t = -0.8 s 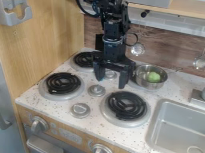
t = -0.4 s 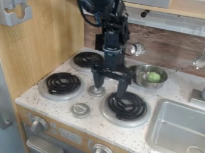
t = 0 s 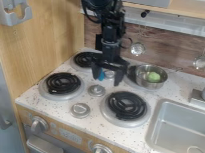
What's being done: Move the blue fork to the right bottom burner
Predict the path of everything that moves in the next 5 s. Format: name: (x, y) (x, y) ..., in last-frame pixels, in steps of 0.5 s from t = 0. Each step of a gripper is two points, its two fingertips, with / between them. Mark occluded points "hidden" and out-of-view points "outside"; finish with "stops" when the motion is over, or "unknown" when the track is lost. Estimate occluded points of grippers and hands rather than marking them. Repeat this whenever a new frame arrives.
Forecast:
black robot gripper: (96, 79)/(116, 86) (88, 70)/(106, 75) (81, 65)/(102, 68) (79, 65)/(98, 68) (82, 66)/(99, 67) (84, 66)/(100, 66) (88, 69)/(104, 69) (91, 69)/(105, 70) (91, 68)/(104, 69) (92, 67)/(103, 68) (93, 67)/(103, 69)

